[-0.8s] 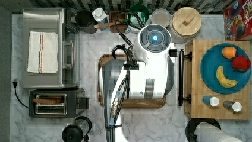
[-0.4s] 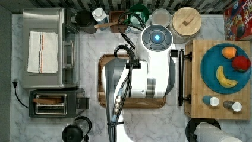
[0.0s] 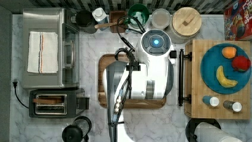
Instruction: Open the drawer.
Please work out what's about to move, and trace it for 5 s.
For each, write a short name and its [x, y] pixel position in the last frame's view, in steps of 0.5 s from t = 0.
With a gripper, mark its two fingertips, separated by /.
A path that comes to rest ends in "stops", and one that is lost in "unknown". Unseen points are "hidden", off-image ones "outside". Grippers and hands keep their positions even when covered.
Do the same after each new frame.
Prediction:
gripper: [150, 72]/[135, 59] [158, 70]/[140, 65] [175, 69]/[156, 67] [189, 68]/[170, 67] [193, 71]/[175, 70] [192, 73]/[175, 73] [186, 75]/[170, 75] [185, 75]/[169, 76] [184, 75]/[168, 75] [184, 73]/[168, 73] [182, 73]/[167, 71]

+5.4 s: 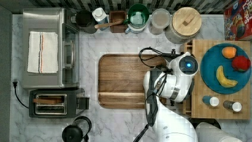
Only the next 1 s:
wooden drawer with black handle: [202, 78] [190, 78] [178, 78]
gripper: [175, 72]/[160, 71] [160, 72]/[145, 71] [149, 73]/[133, 70]

